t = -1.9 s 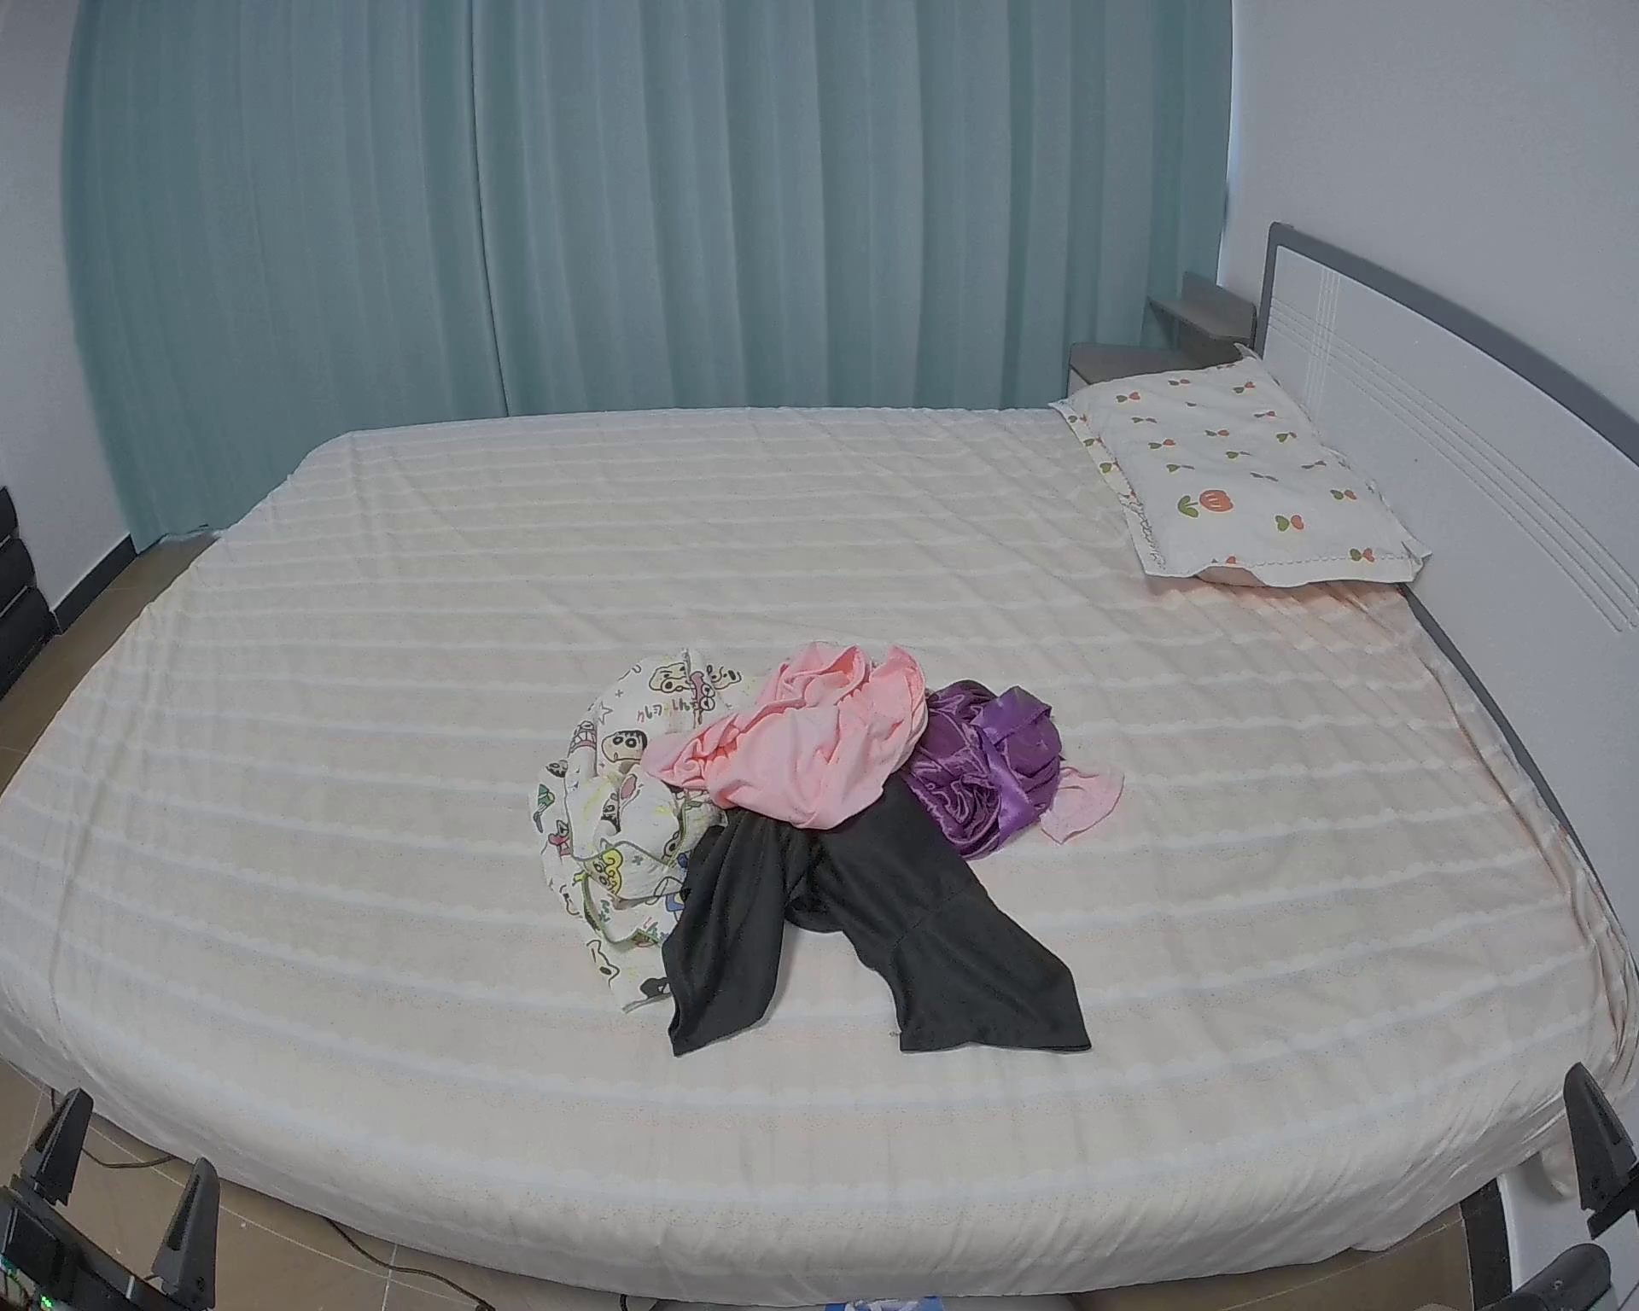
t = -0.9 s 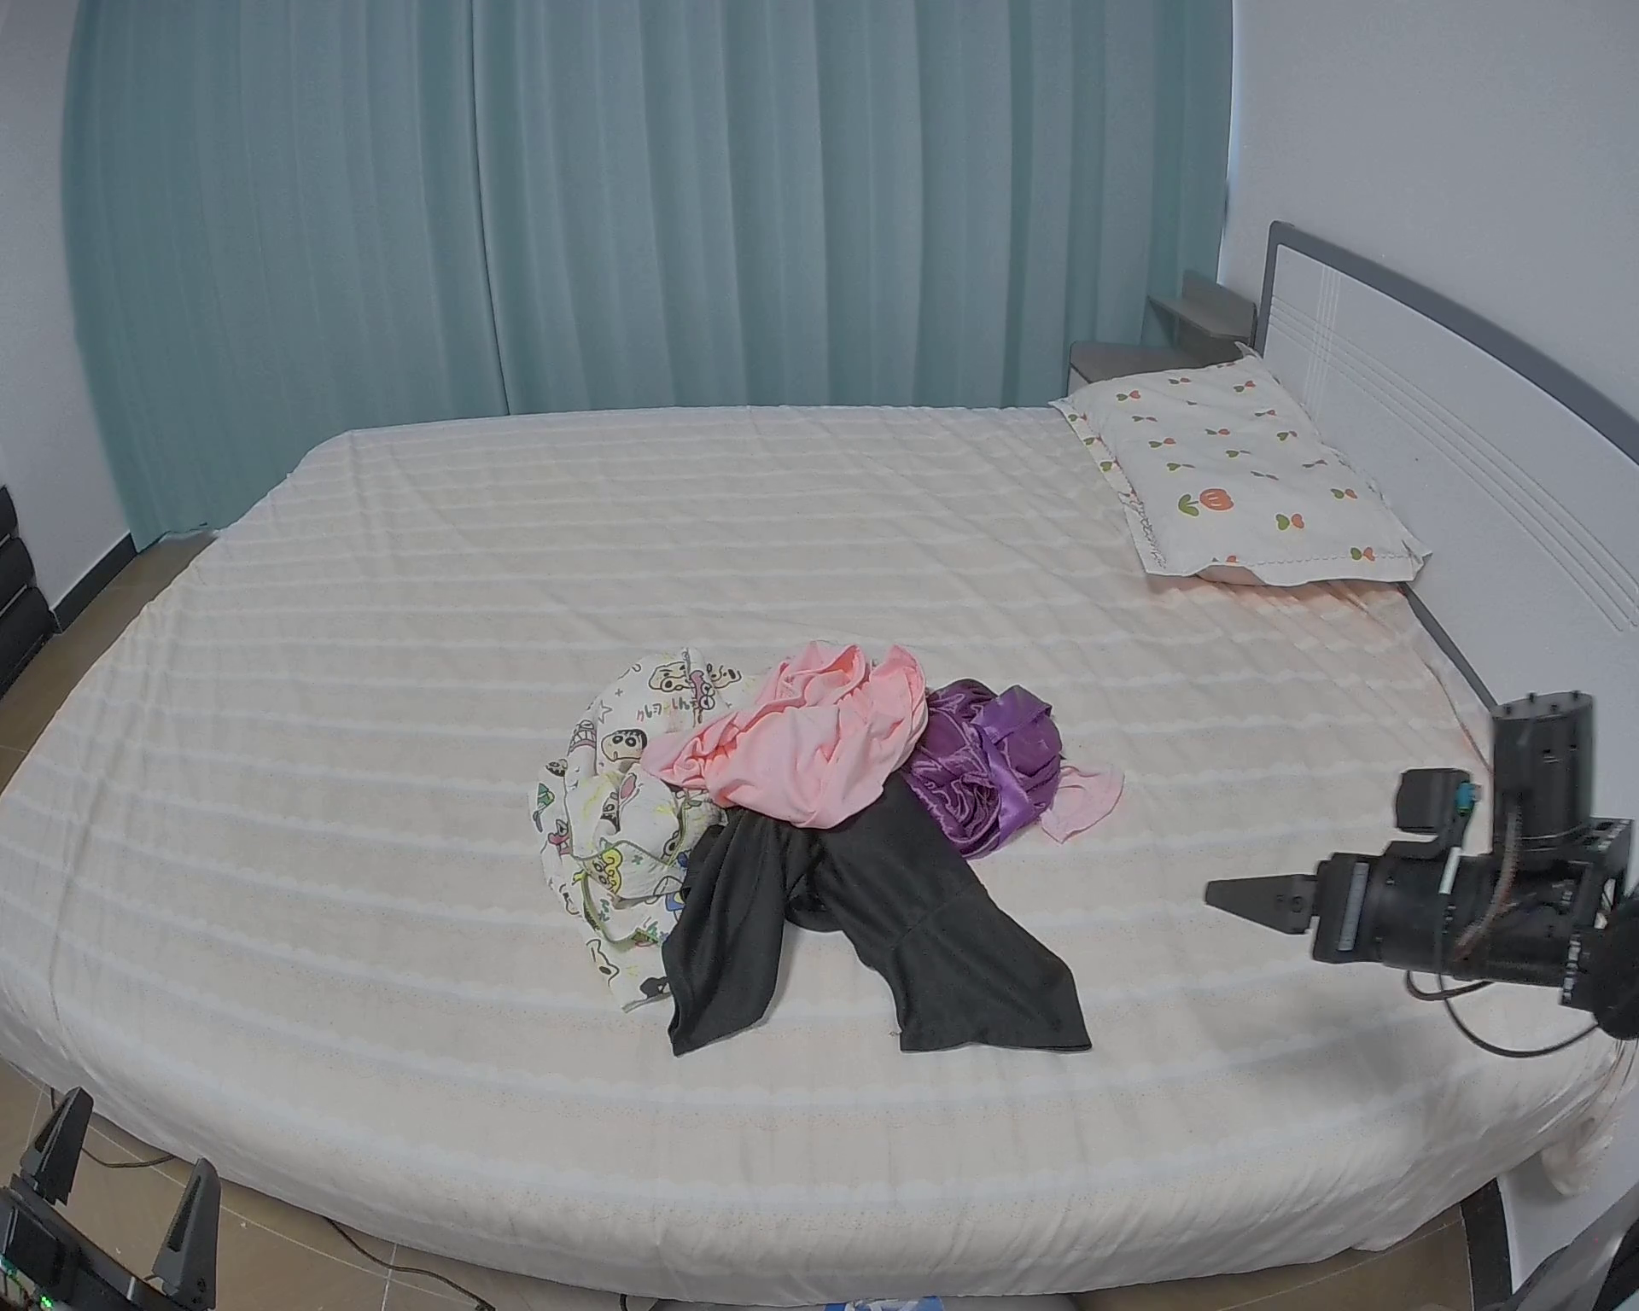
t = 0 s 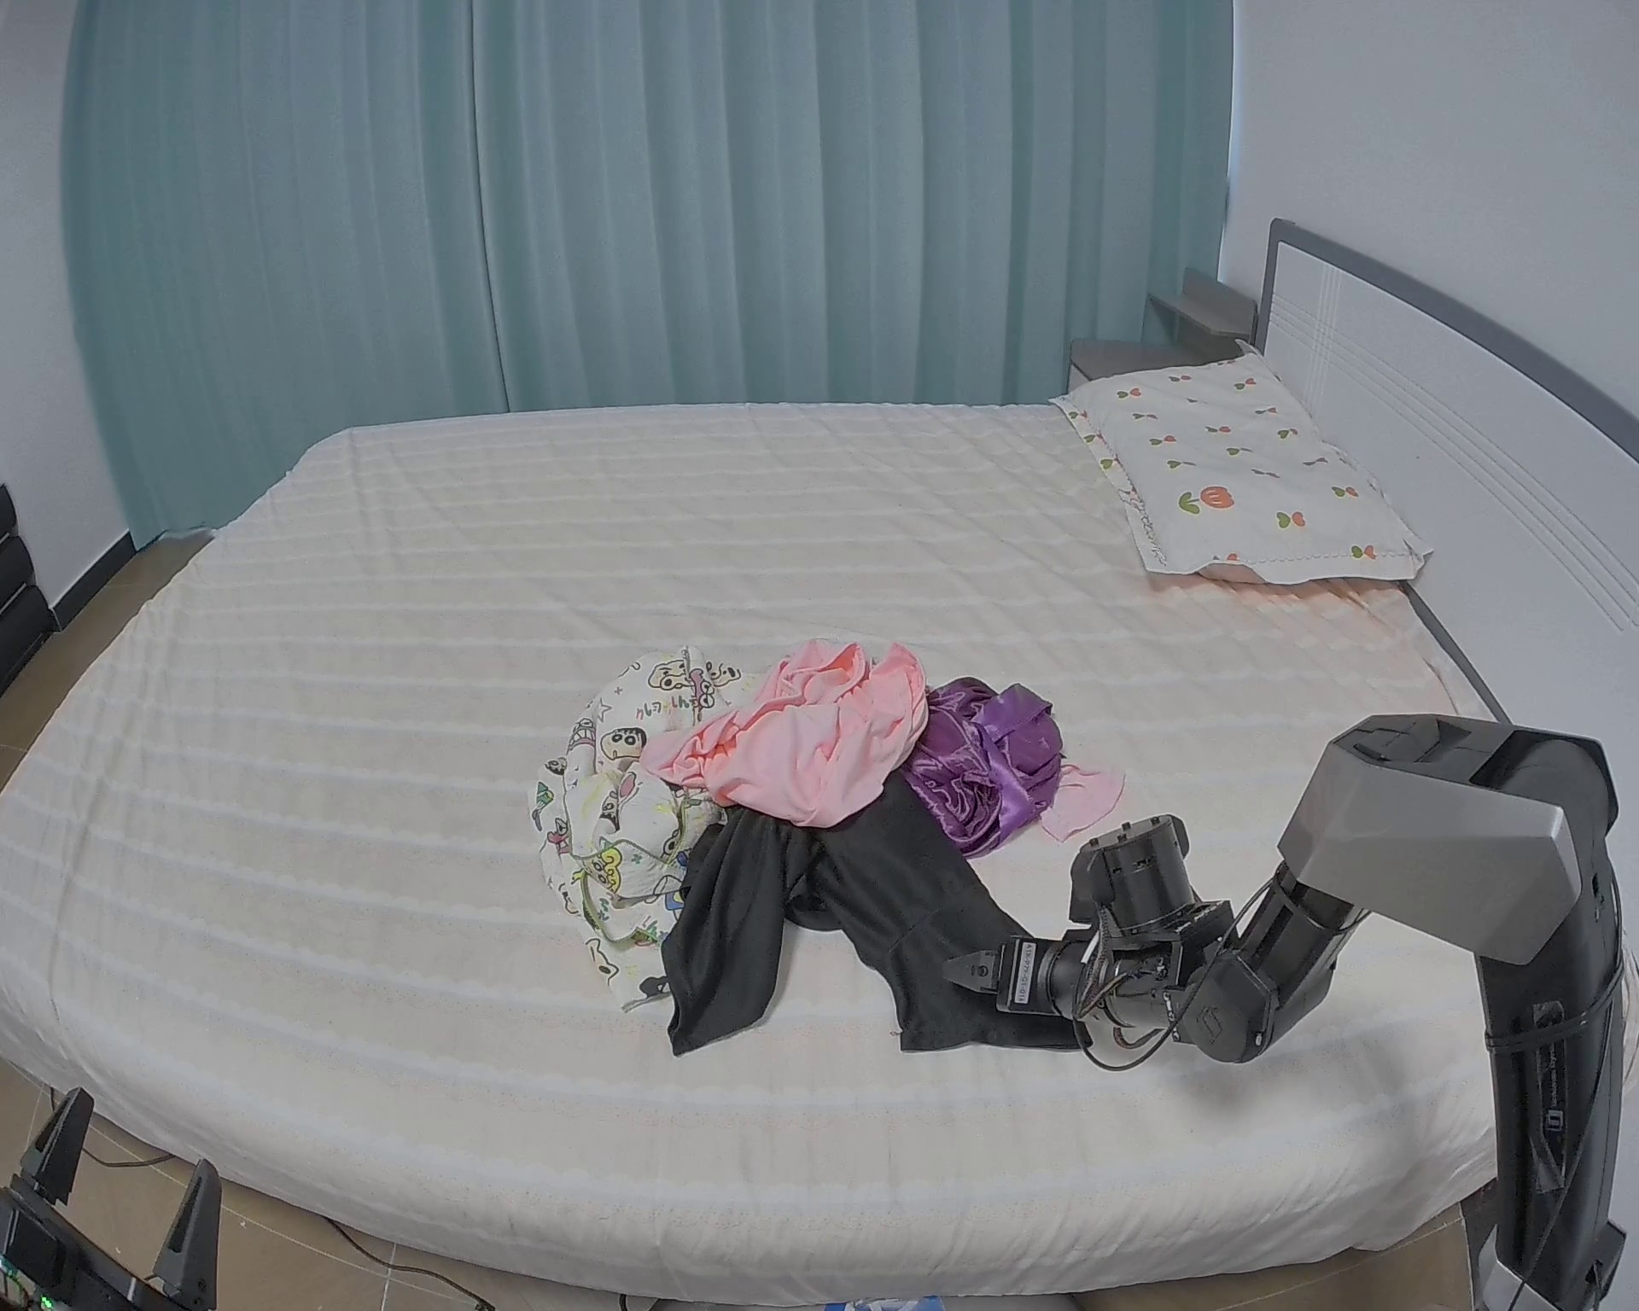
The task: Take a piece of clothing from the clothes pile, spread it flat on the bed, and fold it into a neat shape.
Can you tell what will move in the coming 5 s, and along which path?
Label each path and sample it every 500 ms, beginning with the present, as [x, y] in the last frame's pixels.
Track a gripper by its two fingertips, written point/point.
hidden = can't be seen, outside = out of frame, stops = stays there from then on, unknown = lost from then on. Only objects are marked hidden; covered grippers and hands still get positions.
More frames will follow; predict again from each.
robot's left gripper: [87, 1094]/[207, 1164] [87, 1094]/[207, 1164] [87, 1094]/[207, 1164] [34, 1033]/[141, 1108] [183, 969]/[295, 1025] [423, 961]/[545, 966] [649, 1001]/[772, 986] [667, 1033]/[788, 1022] [657, 990]/[780, 974] [652, 985]/[767, 971] [697, 996]/[705, 995]
robot's right gripper: [953, 962]/[1053, 972] [954, 978]/[1022, 982] [1000, 977]/[1006, 978] [1042, 962]/[1047, 964] [1063, 971]/[1068, 973] [1071, 982]/[1075, 984] [1073, 995]/[1077, 997] [1077, 1005]/[1082, 1007] stops

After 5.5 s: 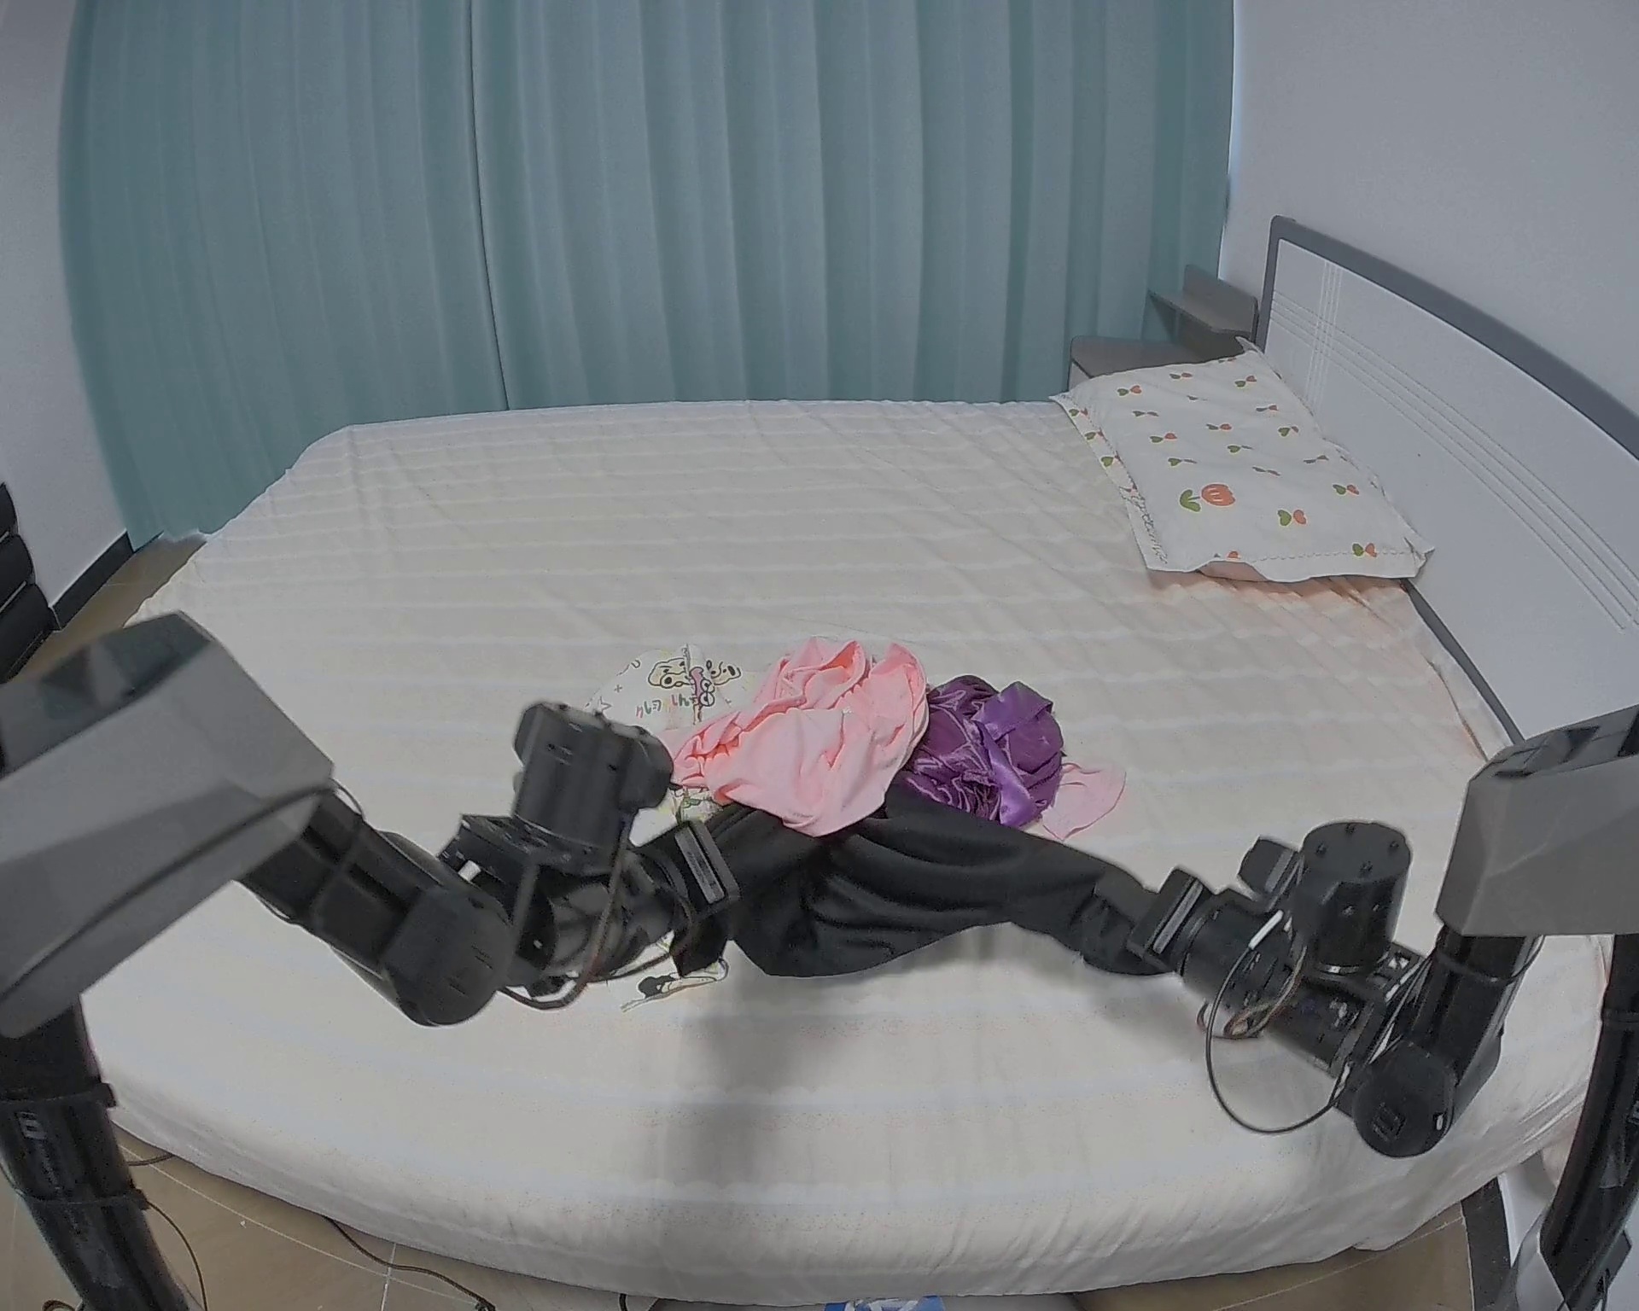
black T-shirt: [896, 878] [924, 812] [877, 845] [903, 893] [908, 876] [918, 863] [939, 860] [956, 864] [949, 873] [940, 880] [937, 886]
robot's left gripper: [687, 861]/[694, 856] [495, 604]/[500, 595] [535, 692]/[539, 682] [606, 772]/[611, 764] [612, 777]/[617, 768] [603, 764]/[607, 755] [601, 758]/[605, 749] [598, 739]/[602, 729] stops
robot's right gripper: [1118, 840]/[1122, 843] [1229, 468]/[1232, 472] [1185, 580]/[1187, 585] [1133, 647]/[1136, 652] [1123, 659]/[1125, 663] [1120, 662]/[1122, 667] [1097, 675]/[1100, 679] [1083, 688]/[1086, 692] [1065, 697]/[1068, 701] [1049, 696]/[1052, 700] [1047, 697]/[1050, 701]

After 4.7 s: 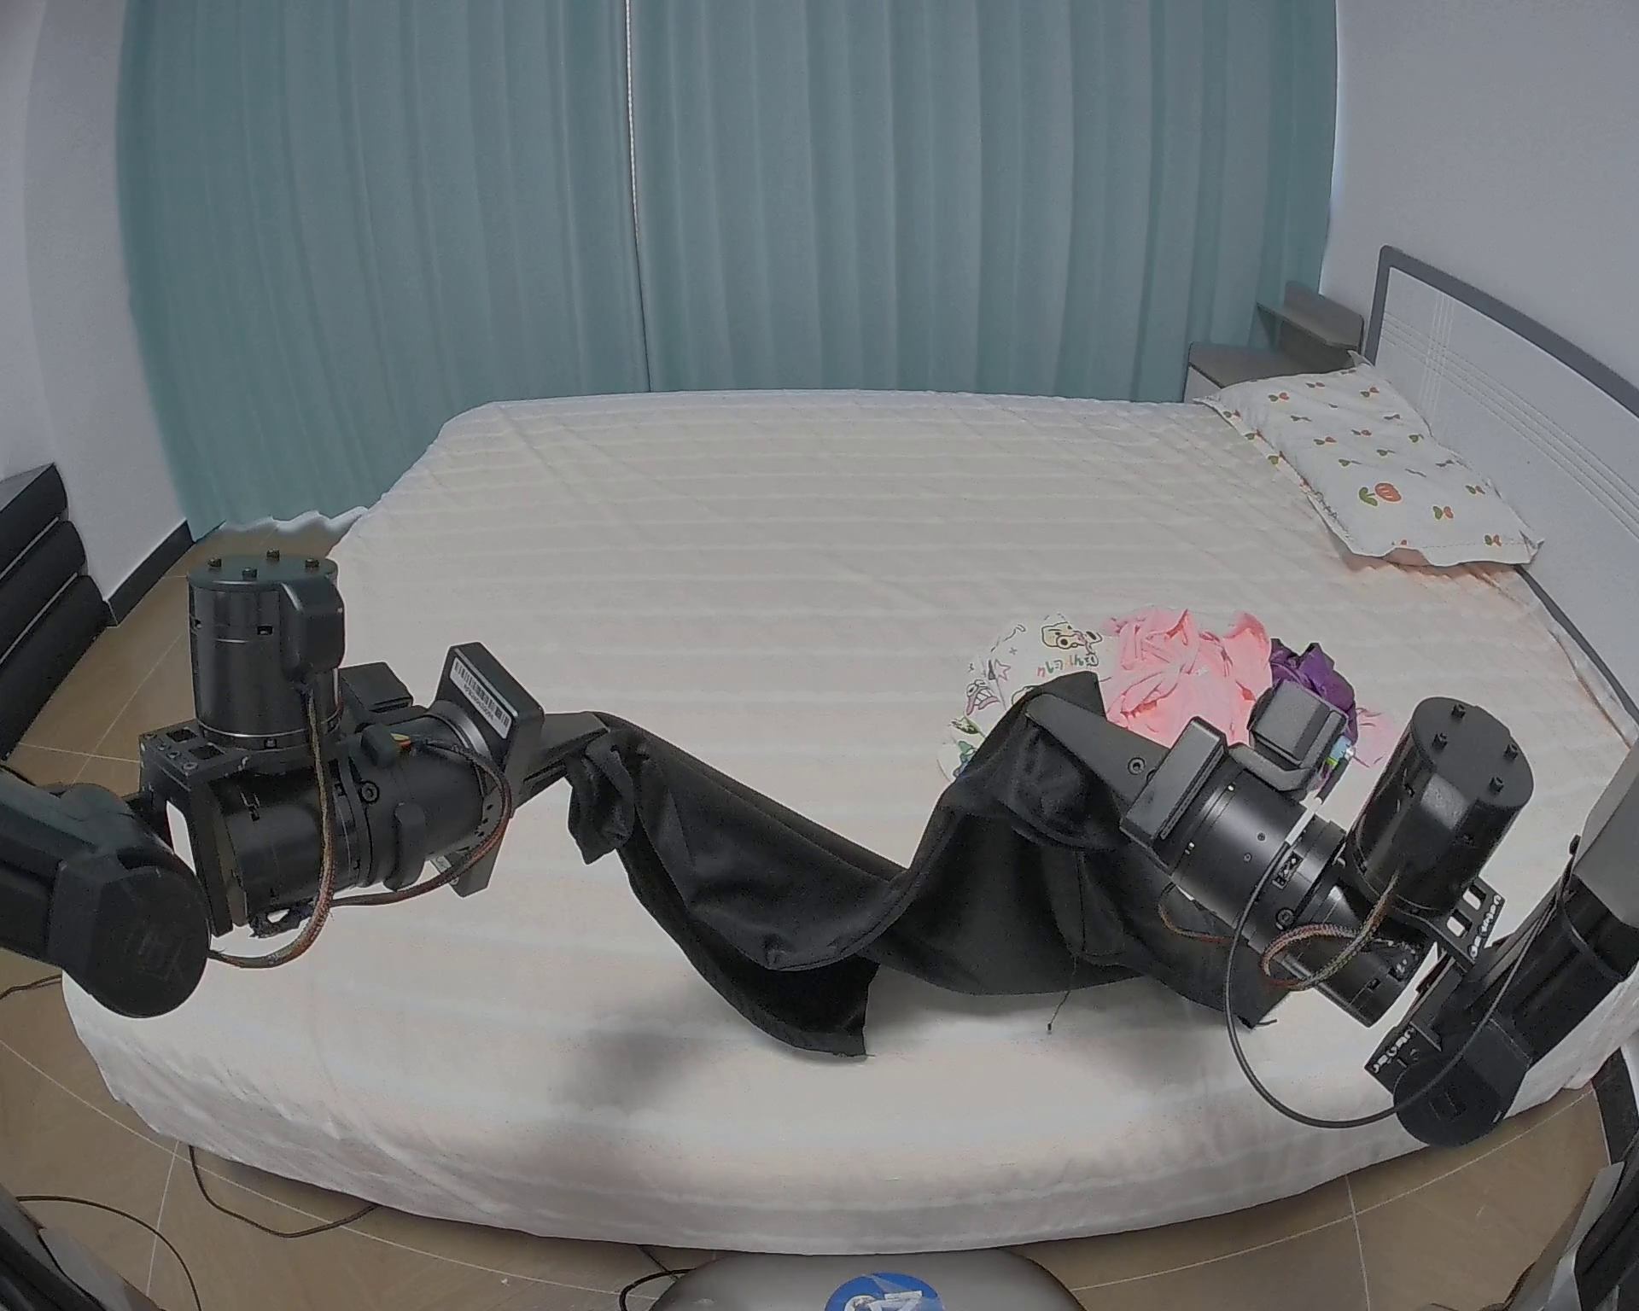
black T-shirt: [937, 883] [937, 888] [937, 894] [942, 894] [912, 883] [937, 696] [915, 753] [896, 816] [894, 886] [888, 899] [896, 950]
robot's left gripper: [597, 738]/[600, 729] [597, 738]/[601, 729] [600, 749]/[604, 739] [611, 797]/[615, 788] [533, 722]/[537, 711] [475, 578]/[478, 566] [518, 591]/[521, 581] [568, 628]/[572, 620] [604, 671]/[607, 663] [595, 697]/[621, 638] [570, 761]/[615, 662]
robot's right gripper: [1046, 697]/[1049, 701] [1047, 698]/[1050, 701] [1048, 705]/[1052, 709] [1081, 715]/[1084, 719] [1222, 649]/[1222, 654] [1365, 166]/[1365, 175] [1241, 284]/[1244, 291] [1162, 411]/[1164, 416] [1116, 519]/[1119, 523] [1088, 556]/[1109, 580] [1066, 658]/[1137, 713]

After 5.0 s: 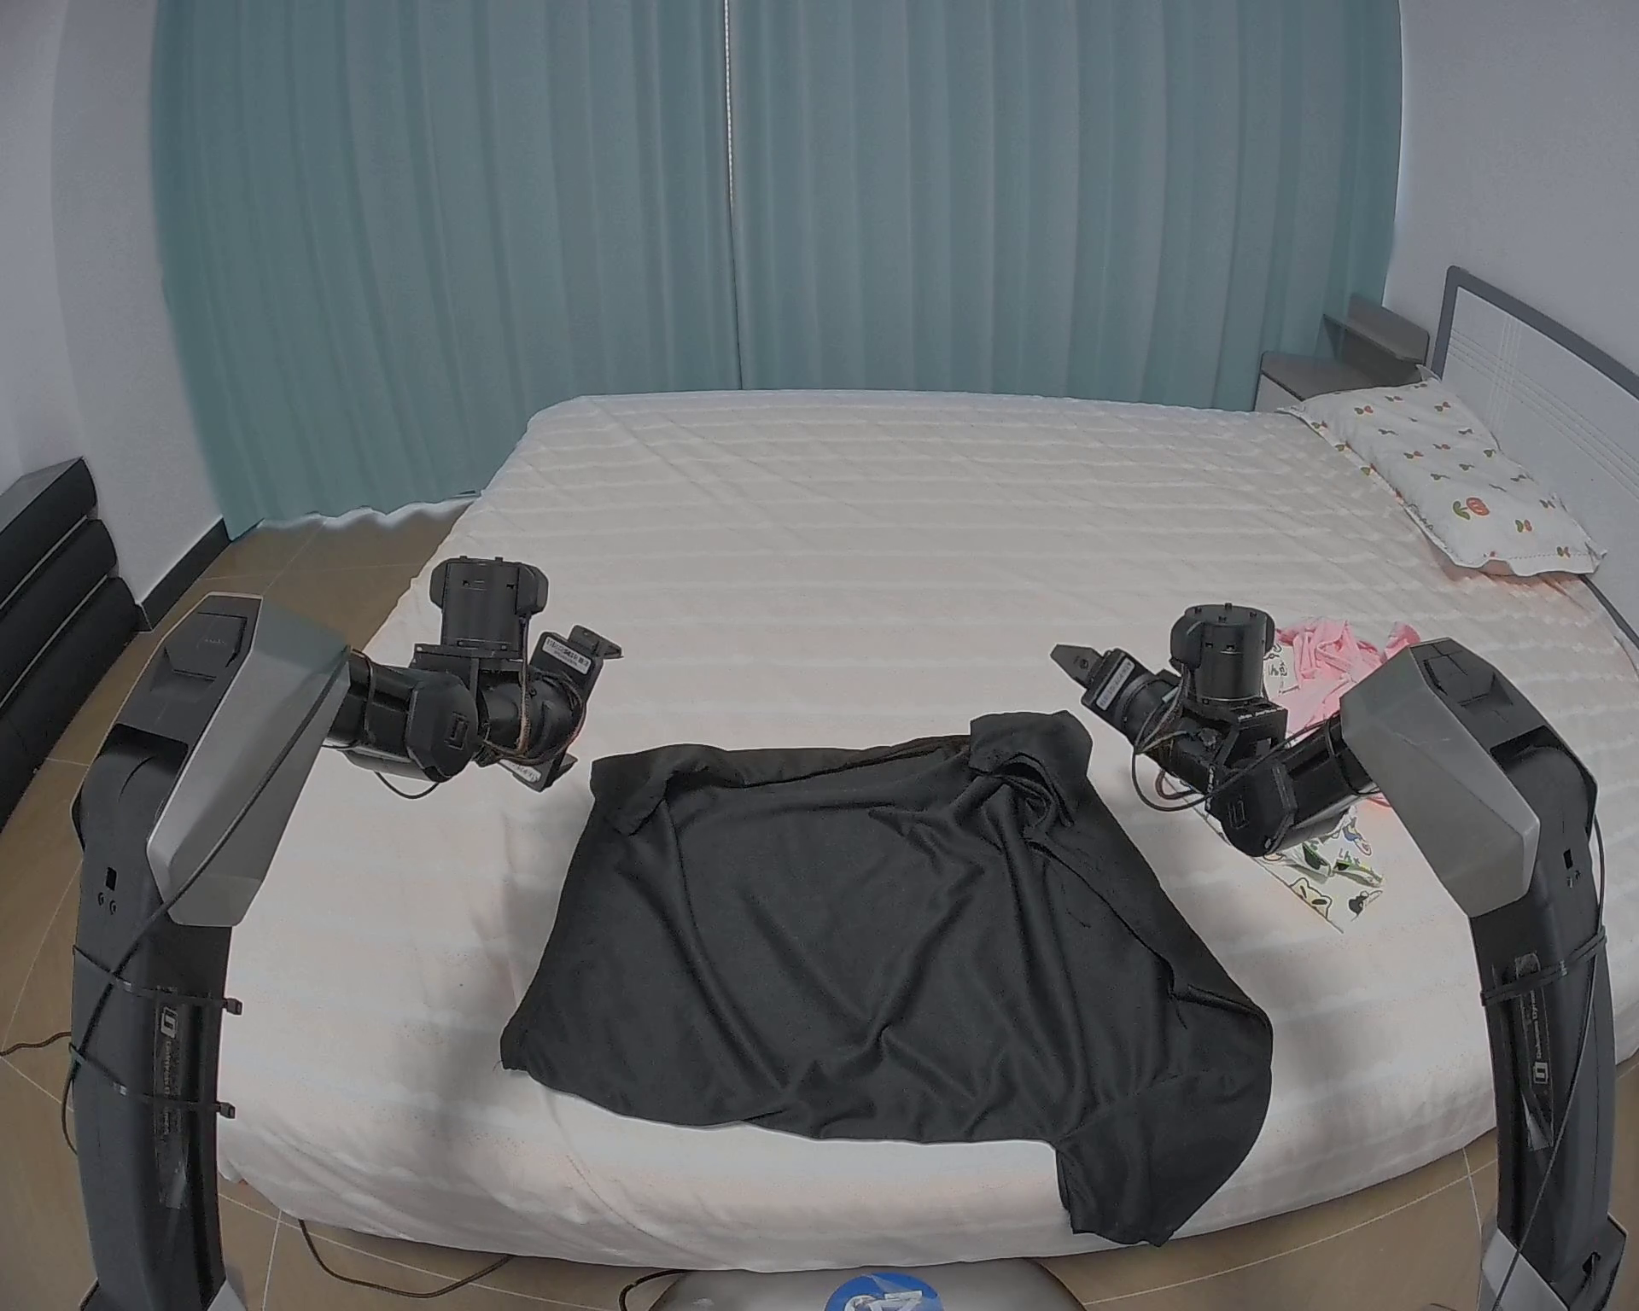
robot's left gripper: [570, 761]/[615, 662] [533, 873]/[590, 773] [520, 945]/[574, 842] [516, 965]/[570, 861] [514, 970]/[569, 867] [506, 997]/[571, 903] [496, 1027]/[571, 943] [495, 1054]/[580, 990] [504, 1111]/[510, 1108] [458, 1135]/[465, 1133] [467, 1126]/[474, 1125]
robot's right gripper: [1066, 658]/[1137, 713] [1111, 790]/[1191, 828] [1138, 920]/[1229, 914] [1178, 955]/[1209, 949] [1246, 917]/[1251, 916] [1317, 911]/[1324, 913] [1279, 883]/[1346, 923] [1246, 894]/[1307, 941] [1251, 913]/[1311, 960] [1249, 948]/[1311, 989] [1210, 1016]/[1280, 1039]

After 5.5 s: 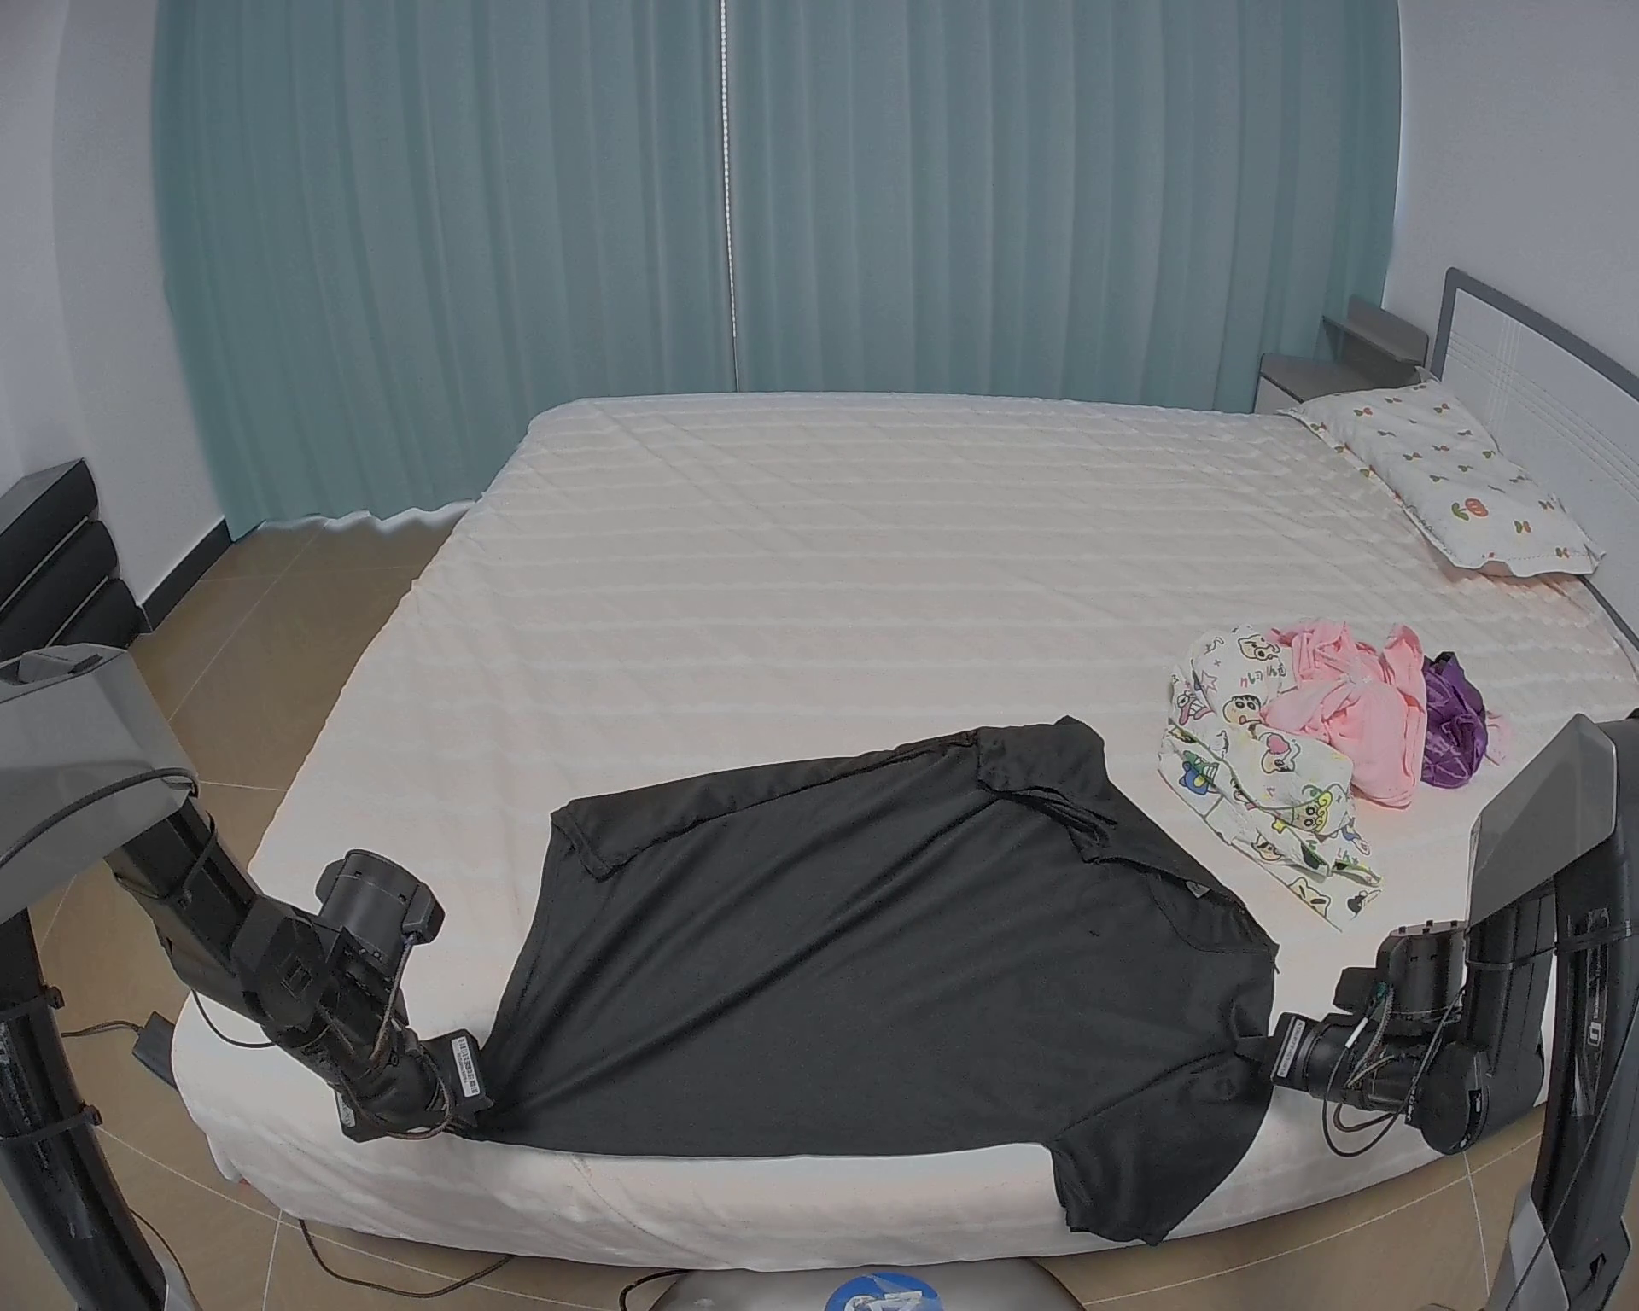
black T-shirt: [896, 965] [889, 981] [886, 986] [886, 986] [882, 1006] [881, 1014] [881, 1014] [881, 1014] [876, 1006] [859, 994] [855, 995]
robot's left gripper: [463, 1125]/[470, 1123] [443, 1157]/[454, 1156] [397, 1085]/[503, 1040] [494, 890]/[574, 797] [540, 895]/[612, 802] [542, 894]/[614, 811] [553, 903]/[627, 825] [578, 887]/[610, 858] [556, 800]/[559, 795] [520, 752]/[523, 747] [491, 810]/[531, 727]
robot's right gripper: [1250, 1039]/[1254, 1040] [1264, 1034]/[1271, 1036] [1240, 975]/[1302, 1015] [1241, 941]/[1297, 990] [1229, 944]/[1284, 993] [1224, 947]/[1280, 995] [1222, 949]/[1278, 996] [1215, 950]/[1273, 997] [1214, 950]/[1272, 997] [1207, 955]/[1264, 1001] [1213, 926]/[1265, 981]

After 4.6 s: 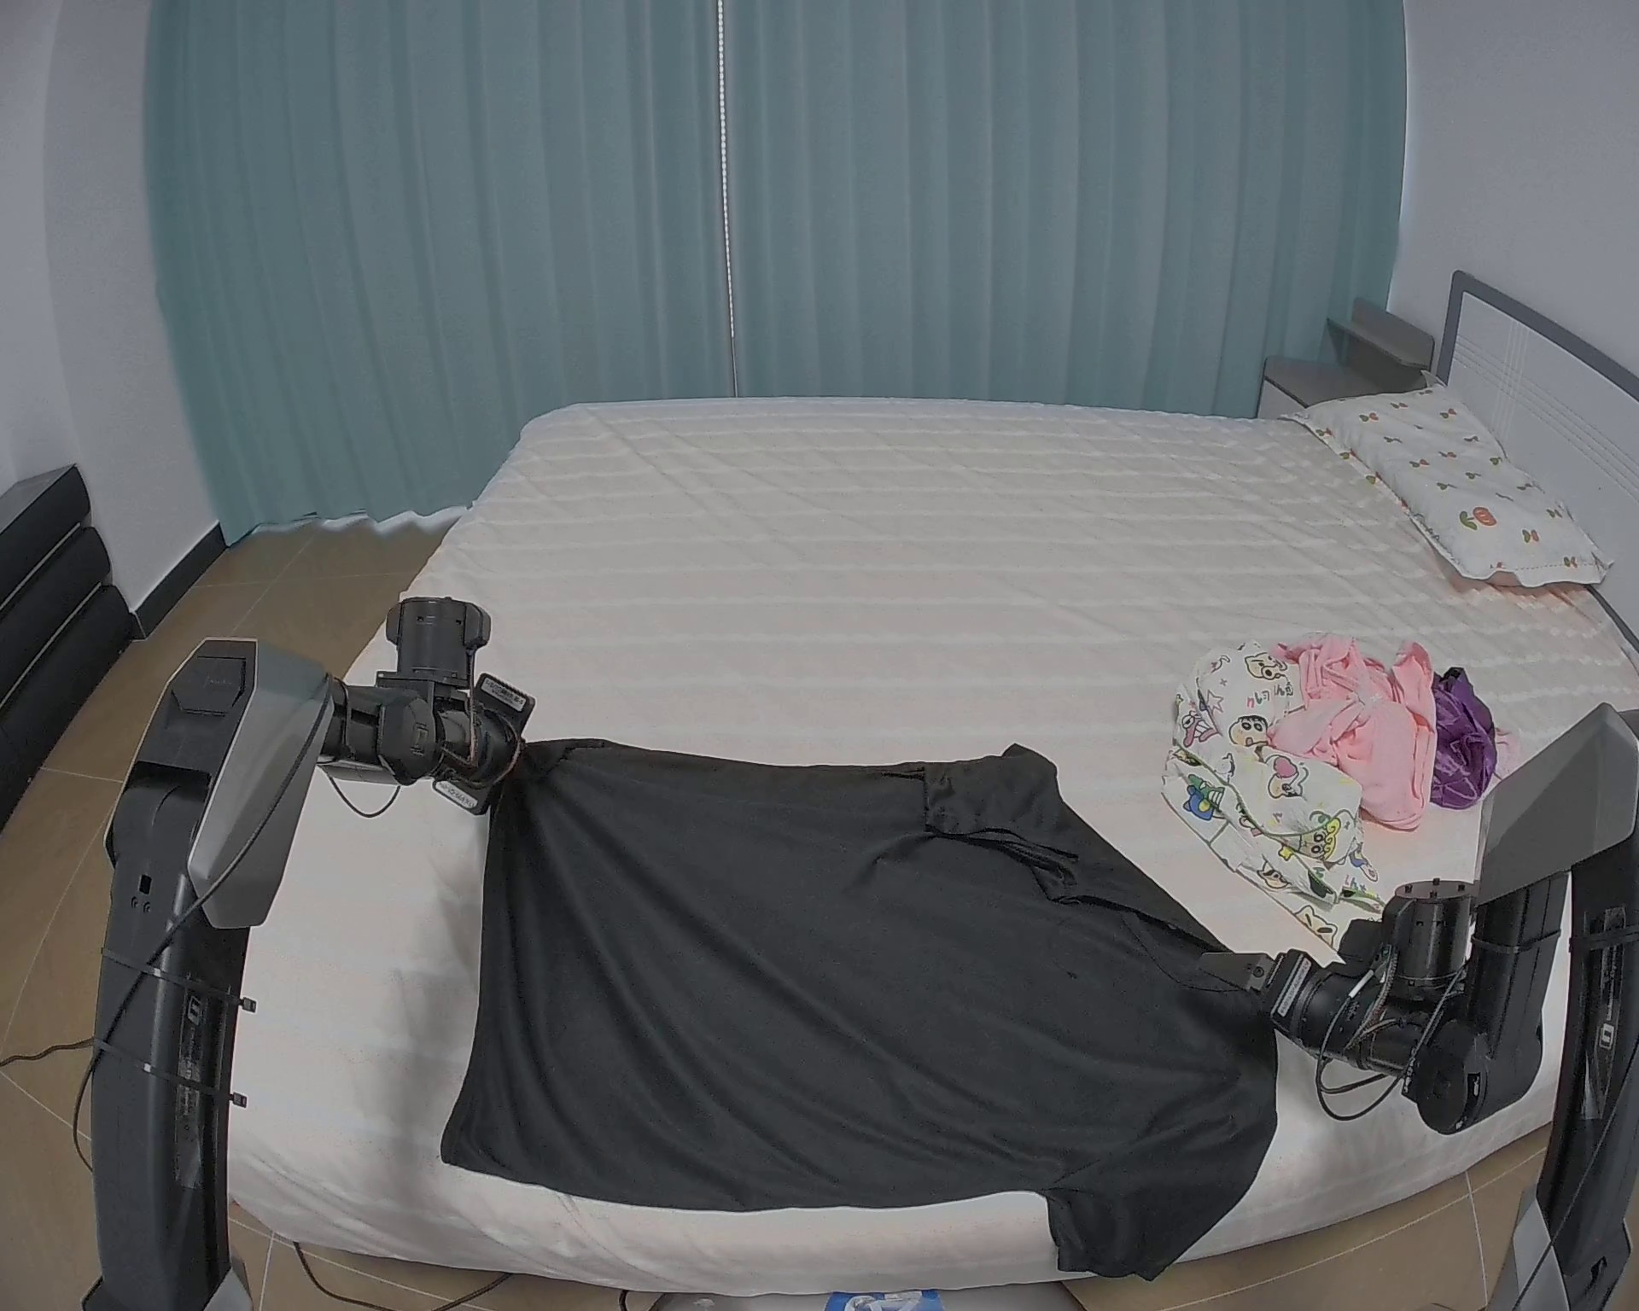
robot's left gripper: [517, 752]/[519, 746] [486, 815]/[527, 726] [462, 862]/[496, 759] [494, 894]/[522, 781] stops
robot's right gripper: [1207, 956]/[1264, 1002] [1216, 898]/[1263, 961] [1125, 782]/[1189, 851] [1036, 773]/[1116, 820] [1019, 780]/[1089, 821] [1062, 760]/[1066, 763] [1076, 636]/[1123, 691] [1071, 687]/[1139, 745] [1002, 788]/[1092, 806] [1018, 820]/[1077, 819] [1108, 756]/[1113, 757]

